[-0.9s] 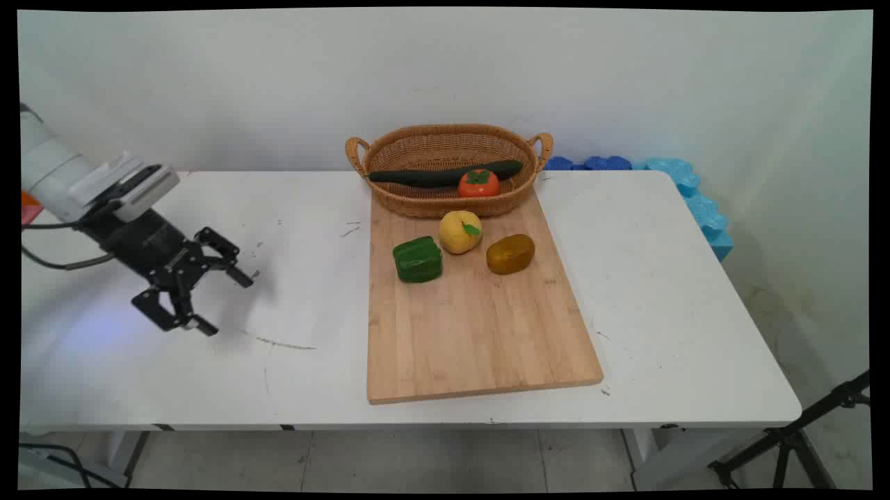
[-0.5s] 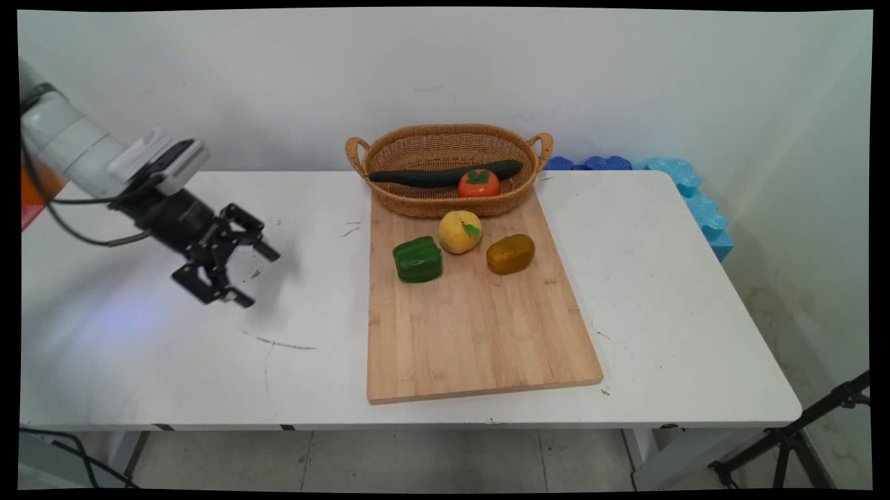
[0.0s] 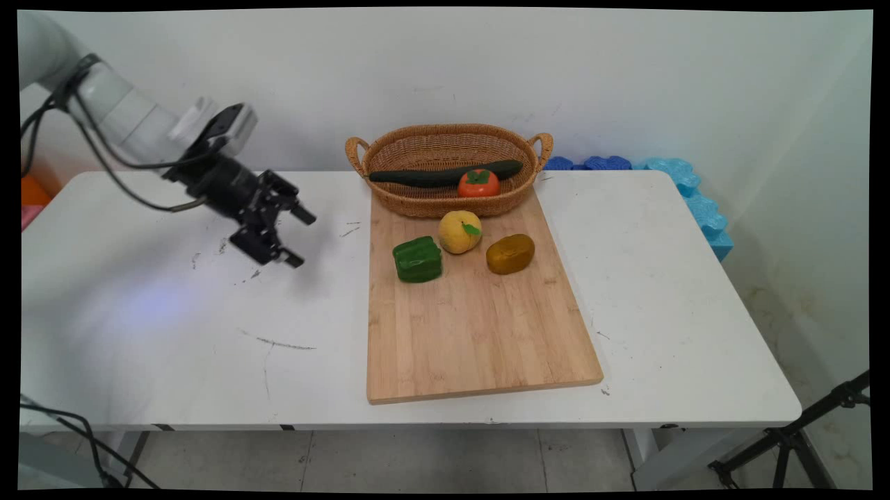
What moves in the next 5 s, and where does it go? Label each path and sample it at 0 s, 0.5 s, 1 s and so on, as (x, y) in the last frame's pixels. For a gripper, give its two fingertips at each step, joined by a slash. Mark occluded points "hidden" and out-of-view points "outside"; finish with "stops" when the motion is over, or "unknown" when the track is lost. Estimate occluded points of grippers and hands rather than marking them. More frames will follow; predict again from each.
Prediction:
dark green cucumber: (446, 175) (446, 175) (446, 175) (446, 175) (446, 175) (445, 175) (445, 175) (446, 176) (449, 173) (444, 159) (435, 146)
black robot gripper: (300, 264)/(313, 219) (343, 229)/(344, 188) (374, 205)/(371, 169) (403, 182)/(397, 150) (418, 187)/(411, 155) (432, 194)/(423, 162) (443, 199)/(434, 168) (445, 195)/(439, 173) (446, 187)/(443, 170) (441, 176)/(439, 158) (430, 163)/(433, 147)

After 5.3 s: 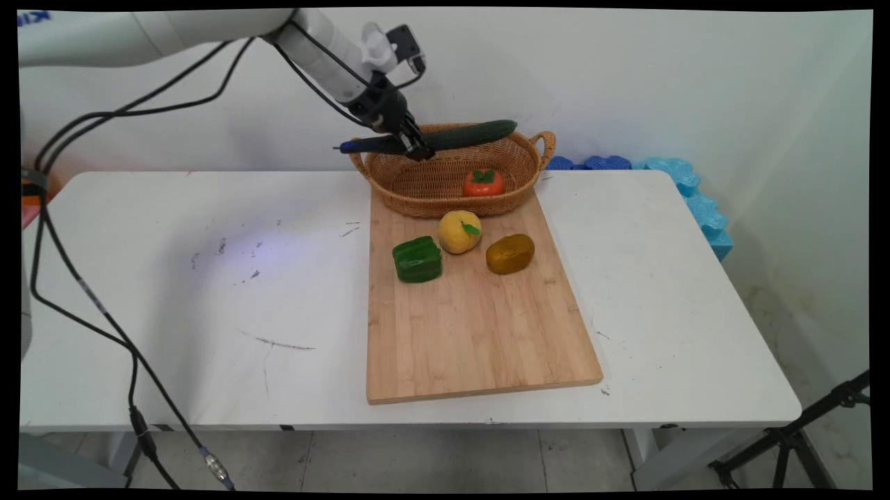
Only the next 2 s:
dark green cucumber: (430, 139) (424, 149) (423, 185) (429, 231) (444, 268)
black robot gripper: (424, 157)/(430, 142) (415, 169)/(424, 155) (413, 207)/(421, 193) (420, 254)/(430, 241) (435, 291)/(444, 277)

